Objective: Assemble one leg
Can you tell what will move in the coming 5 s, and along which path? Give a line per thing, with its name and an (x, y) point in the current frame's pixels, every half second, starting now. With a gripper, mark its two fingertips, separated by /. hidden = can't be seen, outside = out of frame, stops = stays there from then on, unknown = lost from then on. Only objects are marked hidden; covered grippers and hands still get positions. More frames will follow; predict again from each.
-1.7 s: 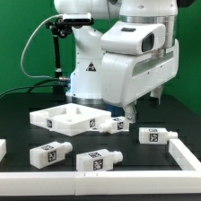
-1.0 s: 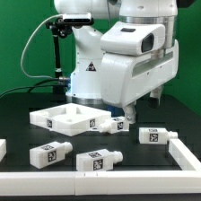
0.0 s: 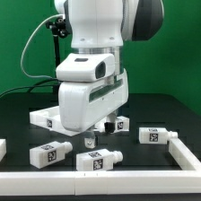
white table leg with tags: (99, 160) (100, 161) (100, 161) (100, 154) (88, 133) (64, 121) (44, 129) (40, 136) (39, 138) stops
gripper: (92, 145)/(107, 133) (92, 157)/(104, 146) (84, 165)/(96, 154) (87, 161)/(93, 157) (73, 123)/(79, 119) (60, 116)/(67, 113) (31, 128)/(40, 124) (26, 132)/(35, 128) (36, 128)/(54, 120) (35, 129)/(54, 122) (71, 120)/(90, 115)

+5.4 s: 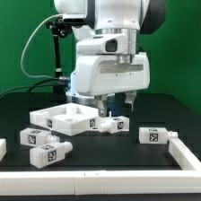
white table leg with tags: (157, 136) (157, 136) (157, 136) (157, 136) (156, 138) (153, 140) (153, 140) (153, 140) (153, 140) (153, 137) (155, 129)
gripper: (107, 116)/(126, 112) (142, 118)/(155, 113) (154, 121)/(165, 116) (154, 135)/(163, 129) (155, 135)/(163, 129) (159, 132)/(159, 132) (154, 122)/(154, 122) (146, 138)/(147, 132) (148, 146)/(150, 137) (156, 137)/(155, 133) (150, 129)/(150, 126)

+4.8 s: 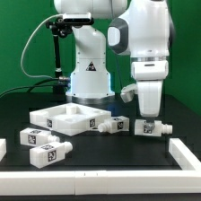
white table leg with tags: (153, 128) (160, 131) stops
white square tabletop: (70, 119) (70, 119) (70, 119) (70, 119) (70, 119) (70, 119) (70, 119) (70, 119) (69, 119) (65, 114) (89, 104)
gripper: (151, 129)/(151, 126) (159, 131)/(158, 128) (158, 130)/(157, 127) (130, 108)/(129, 104) (119, 107)/(121, 102) (61, 103)/(72, 96) (57, 107)/(69, 100) (40, 128)/(55, 119) (40, 129)/(49, 124) (45, 123)/(46, 122) (59, 101)/(60, 100)

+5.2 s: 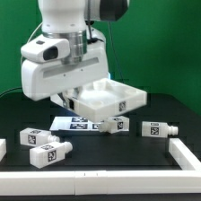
white square tabletop: (99, 99) (114, 116) (129, 133) (144, 150) (142, 153) (141, 154) stops
gripper: (70, 108)/(72, 108) (68, 124)/(70, 123) (70, 125)/(72, 125) (94, 153)/(97, 153) (96, 162)/(98, 161) (87, 162)/(107, 162) (75, 134)/(108, 133) (75, 135)/(108, 135) (61, 126)/(92, 129) (35, 125)/(63, 128) (23, 134)/(51, 137)

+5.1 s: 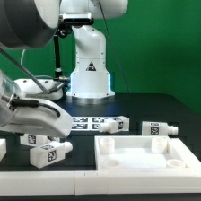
white table leg with tags: (50, 154) (50, 154) (50, 154) (51, 152) (92, 107) (109, 113) (155, 114) (184, 121) (181, 125) (176, 128) (178, 137)
gripper: (23, 134)/(51, 138) (27, 146)/(51, 153) (31, 153)/(55, 160) (39, 153)/(50, 157) (83, 110)/(98, 111) (98, 115)/(113, 116) (127, 110)/(144, 110) (174, 117)/(192, 115) (172, 118)/(190, 118) (170, 118)/(187, 119) (170, 130)/(186, 132)

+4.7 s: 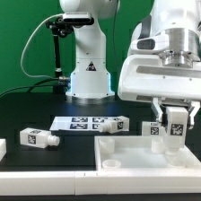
white table leg with tags: (175, 132) (181, 140) (178, 145) (179, 145) (177, 145) stops
gripper: (168, 123)/(185, 125) (173, 133)/(190, 135) (171, 139)/(188, 141) (169, 140)/(190, 142) (153, 110)/(192, 112) (153, 105)/(193, 106) (151, 119)/(192, 118) (155, 137)/(194, 138) (165, 138)/(183, 139) (167, 138)/(183, 141) (168, 138)/(175, 141)

